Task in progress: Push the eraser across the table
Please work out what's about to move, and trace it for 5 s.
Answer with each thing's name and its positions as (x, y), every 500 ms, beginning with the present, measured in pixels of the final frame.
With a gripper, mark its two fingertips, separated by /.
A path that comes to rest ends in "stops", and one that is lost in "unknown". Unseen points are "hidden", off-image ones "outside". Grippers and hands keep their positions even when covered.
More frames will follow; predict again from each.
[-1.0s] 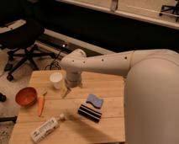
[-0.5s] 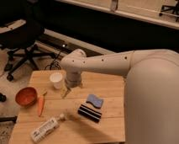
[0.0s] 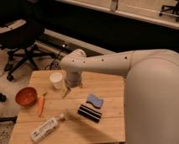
black striped eraser: (90, 113) (90, 113) (90, 113) (90, 113) (90, 113) (90, 113) (90, 113) (90, 113) (90, 113) (89, 109) (87, 102)
blue wavy sponge: (95, 101) (95, 101) (95, 101) (95, 101) (95, 101) (95, 101) (95, 101) (95, 101) (95, 101) (93, 98) (91, 94)
robot's right gripper: (63, 96)/(79, 86) (63, 96)/(79, 86) (63, 96)/(79, 86) (62, 100)/(79, 90) (64, 112)/(77, 105) (76, 116)/(78, 115) (83, 120)/(84, 120) (88, 124)/(89, 123) (92, 124)/(93, 123) (88, 114)/(89, 114) (85, 108)/(86, 107)

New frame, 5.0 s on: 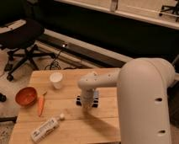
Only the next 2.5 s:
black striped eraser: (87, 102) (87, 94) (87, 88) (87, 82) stops
blue wavy sponge: (91, 94) (90, 86) (89, 83) hidden hidden hidden
robot's right gripper: (85, 108)/(86, 107) (85, 99)/(86, 99) (85, 94)/(86, 94) (86, 88)/(87, 87) (85, 83)/(86, 83) (84, 81)/(85, 81)

